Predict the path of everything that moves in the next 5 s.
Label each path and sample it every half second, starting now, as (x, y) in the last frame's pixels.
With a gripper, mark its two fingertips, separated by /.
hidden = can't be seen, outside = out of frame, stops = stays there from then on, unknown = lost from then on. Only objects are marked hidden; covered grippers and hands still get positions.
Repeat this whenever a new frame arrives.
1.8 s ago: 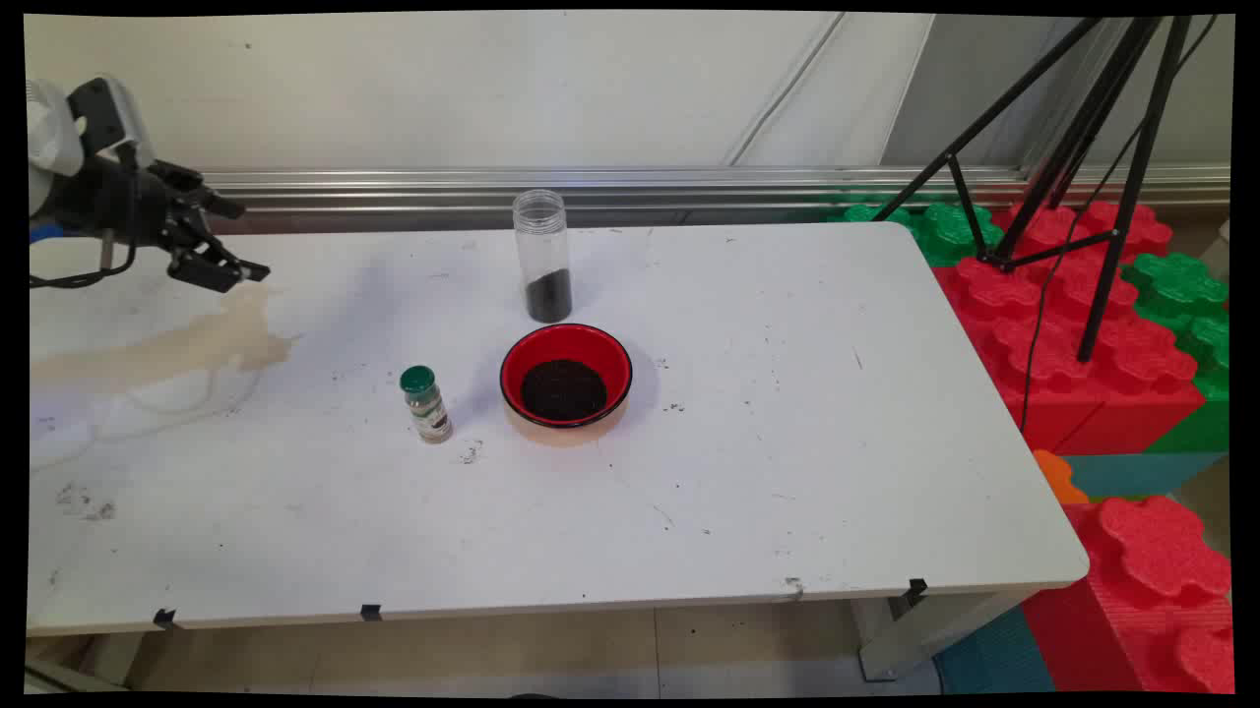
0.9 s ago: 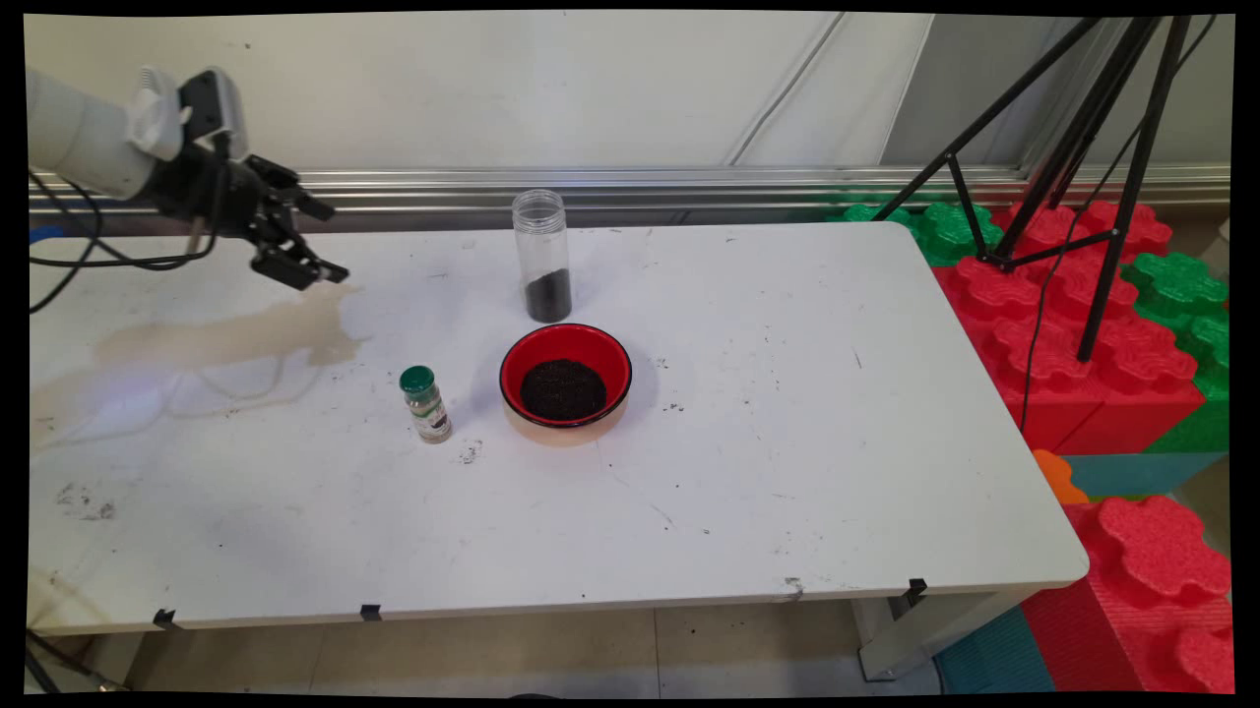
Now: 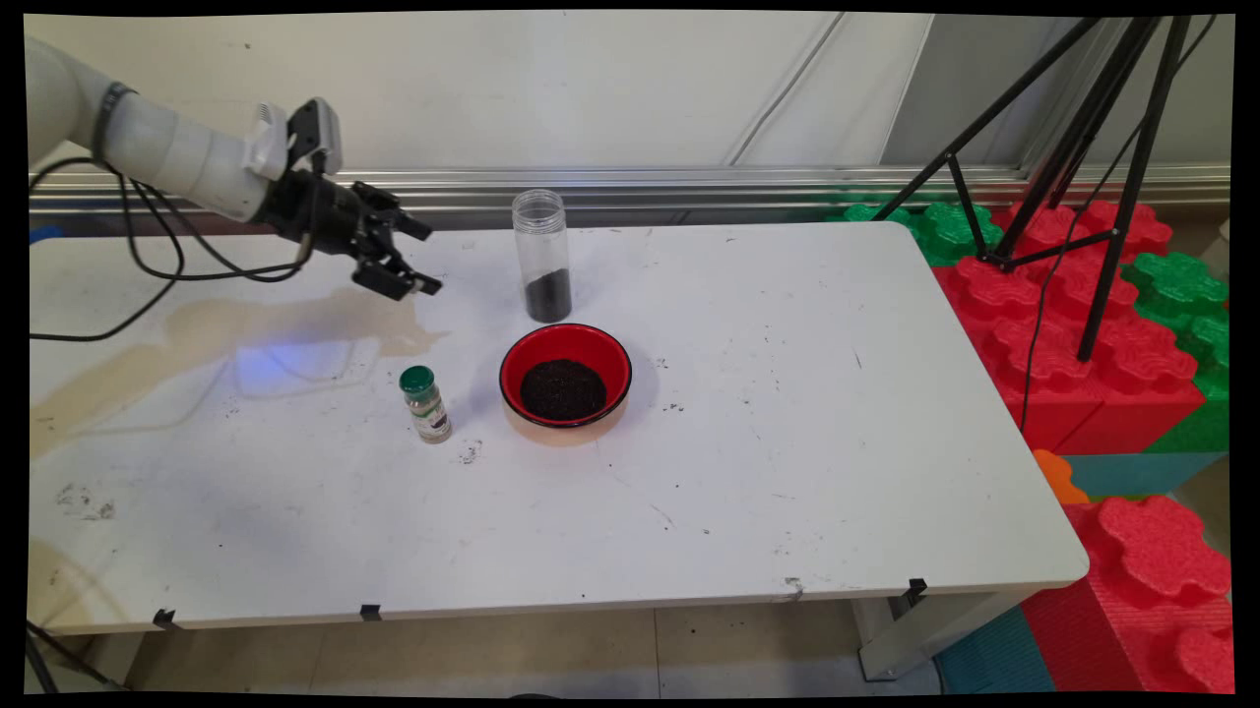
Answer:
black two-finger gripper: (429, 232)/(439, 287) (469, 236)/(478, 287) (500, 238)/(510, 287) (514, 244)/(523, 292) (528, 250)/(537, 297) (542, 256)/(550, 301) (553, 257)/(559, 295) (557, 256)/(563, 290) (558, 247)/(564, 282) stops

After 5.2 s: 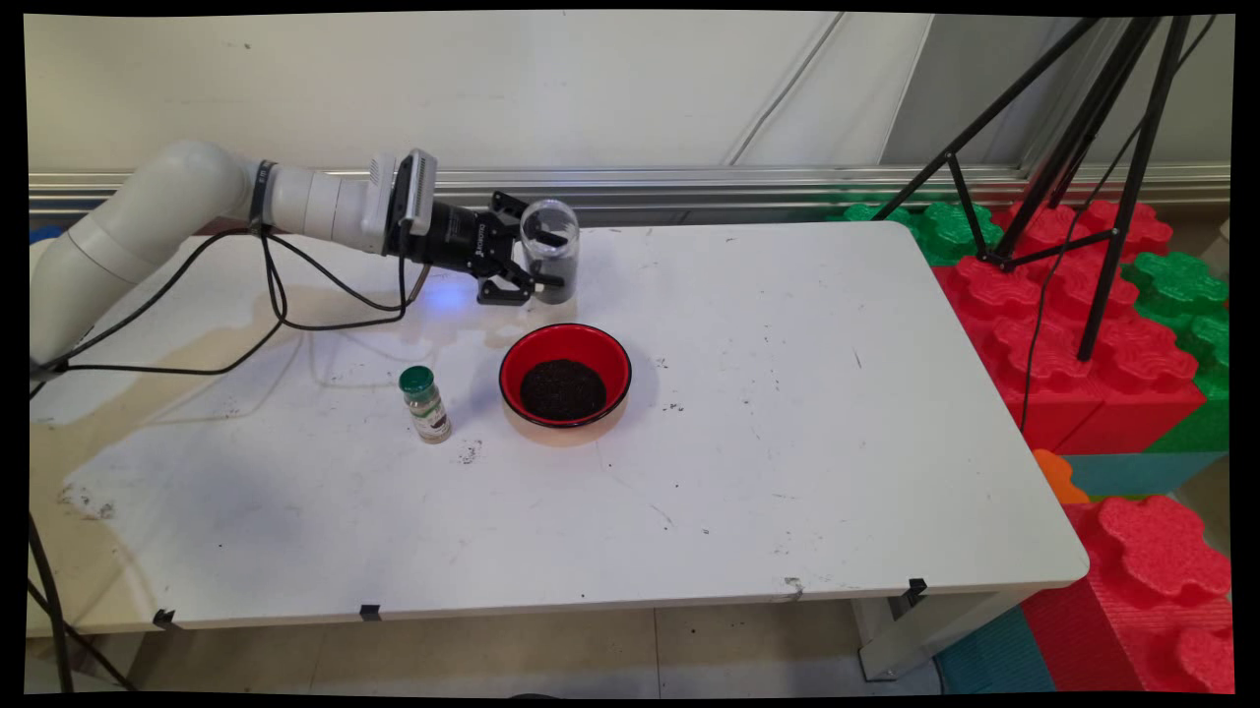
clear plastic jar: (551, 252) (549, 268) (549, 283) (553, 281) (557, 276) (565, 266) (572, 257) (573, 256) (575, 257) (581, 257) (588, 255)
black two-finger gripper: (565, 240)/(563, 283) (567, 251)/(559, 298) (573, 264)/(557, 311) (578, 258)/(563, 300) (586, 254)/(570, 289) (595, 246)/(579, 276) (602, 237)/(586, 265) (604, 236)/(589, 262) (606, 239)/(590, 260) (614, 240)/(598, 259) (621, 239)/(606, 254)

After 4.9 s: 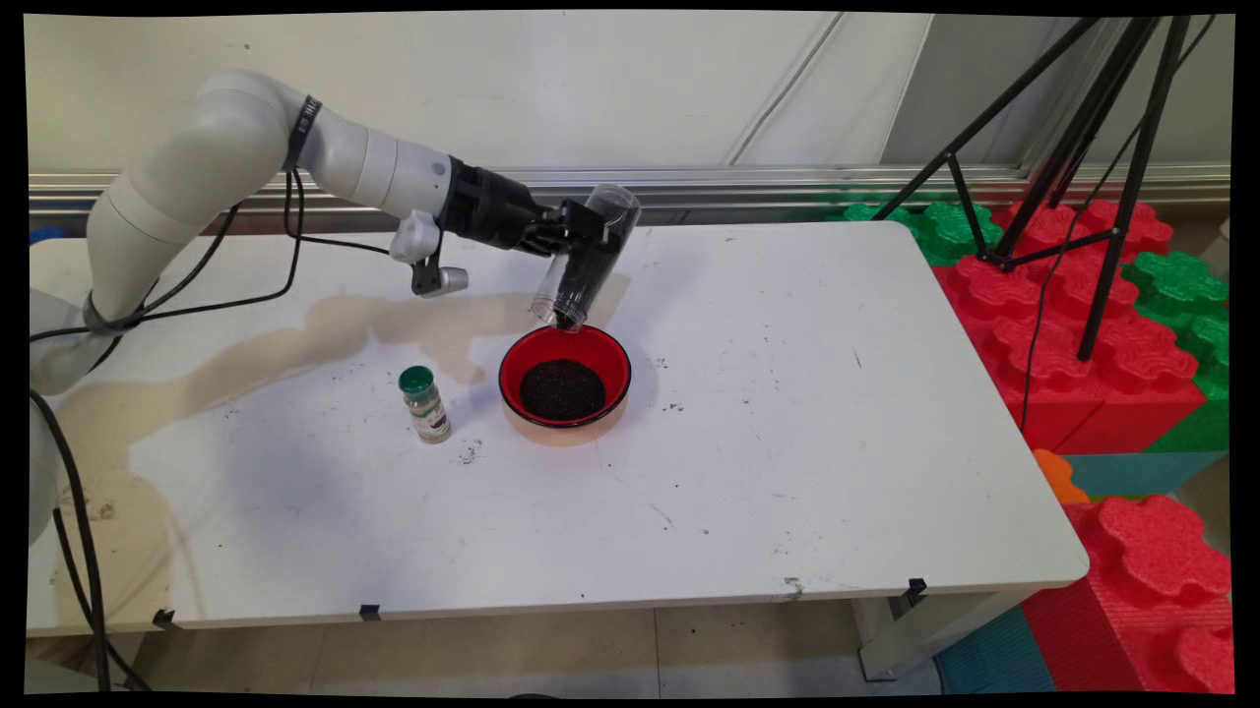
black two-finger gripper: (620, 240)/(604, 256) (625, 237)/(611, 251) (629, 235)/(615, 247) (632, 234)/(618, 244) stops

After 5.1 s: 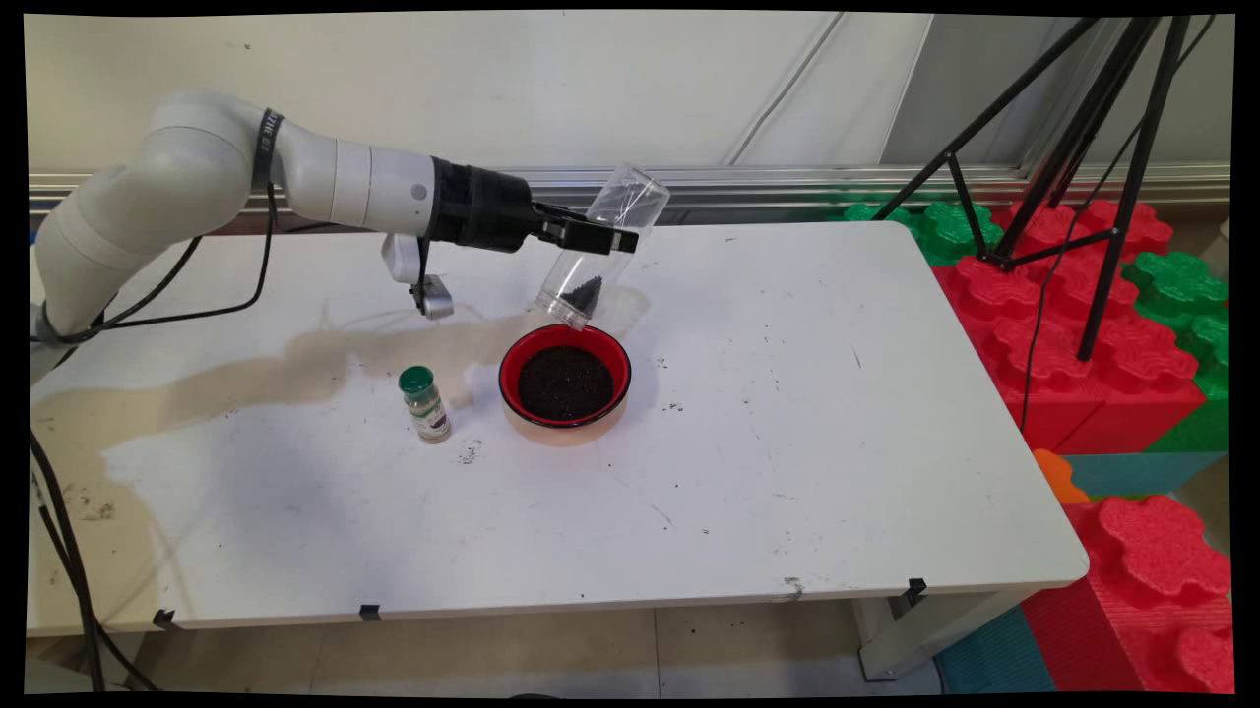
clear plastic jar: (602, 246) (600, 250) (598, 252) (596, 253) (596, 250) (596, 249) (593, 252) (590, 256) (592, 248) (595, 231) (595, 218)
black two-finger gripper: (636, 244)/(624, 238) (633, 249)/(621, 241) (631, 252)/(620, 242) (630, 253)/(618, 241) (631, 250)/(618, 238) (631, 249)/(617, 237) (628, 252)/(615, 239) (625, 254)/(613, 241) (626, 245)/(614, 235) (630, 224)/(618, 222) (630, 203)/(616, 214)

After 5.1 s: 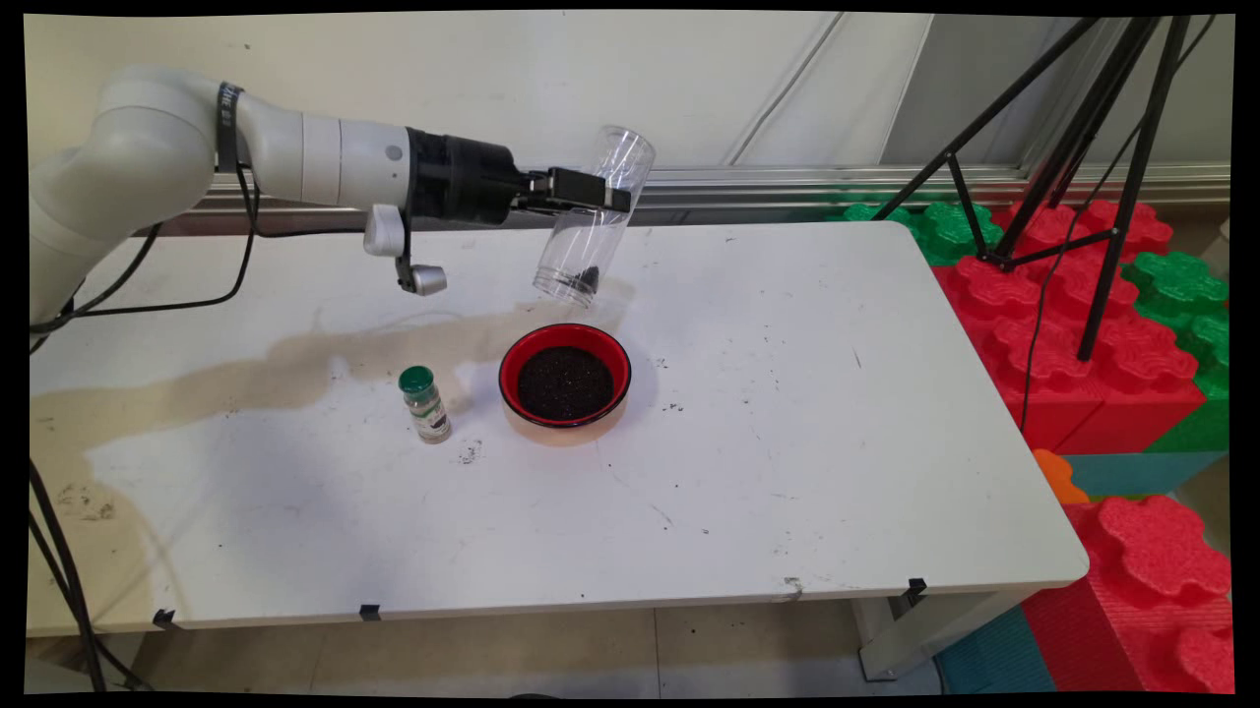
clear plastic jar: (595, 216) (588, 206) (582, 198) (578, 189) (577, 178) (571, 128) (559, 109) (554, 129) (552, 149) (550, 176) (546, 203)
black two-finger gripper: (630, 201)/(616, 212) (624, 184)/(612, 210) (617, 170)/(604, 206) (611, 160)/(597, 201) (605, 142)/(590, 191) (591, 100)/(580, 156) (572, 94)/(569, 150) (560, 121)/(565, 171) (556, 148)/(565, 190) (554, 177)/(564, 214) (551, 205)/(560, 238)

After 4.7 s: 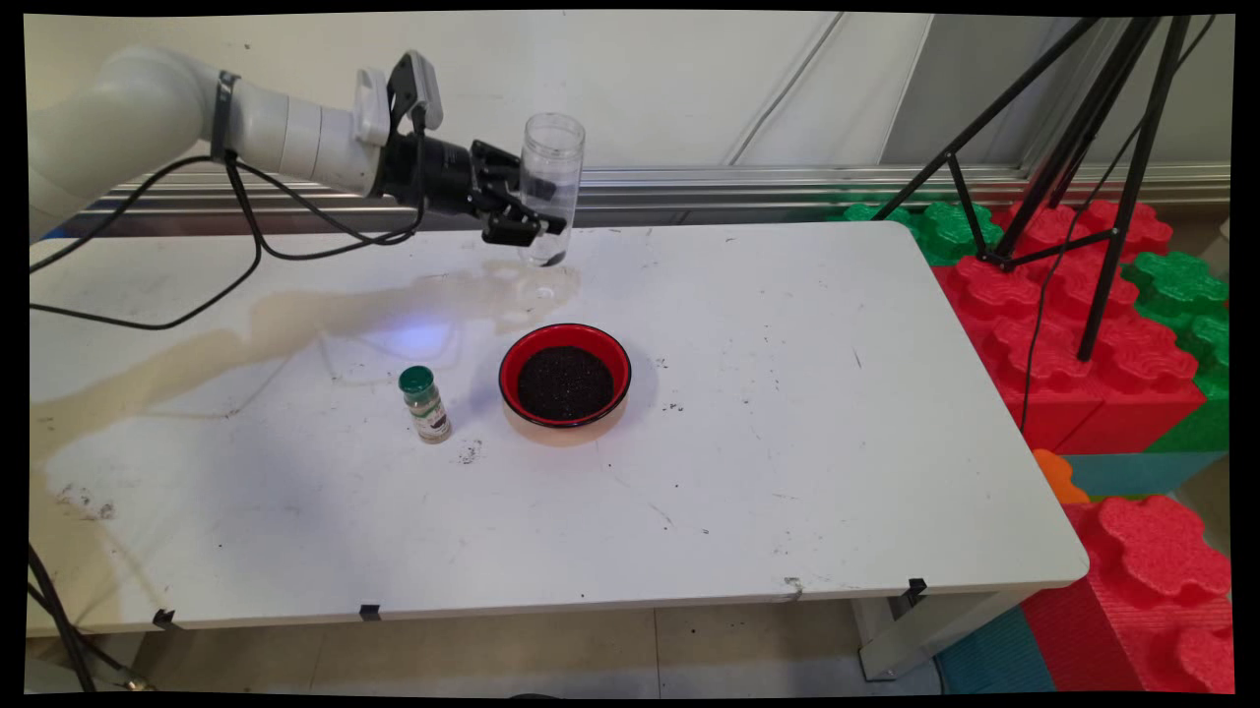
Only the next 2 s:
clear plastic jar: (549, 189) (543, 215) (536, 235) (531, 251) (528, 259)
black two-finger gripper: (553, 191)/(563, 226) (548, 217)/(558, 247) (542, 235)/(552, 265) (537, 249)/(547, 279) (534, 257)/(544, 287)

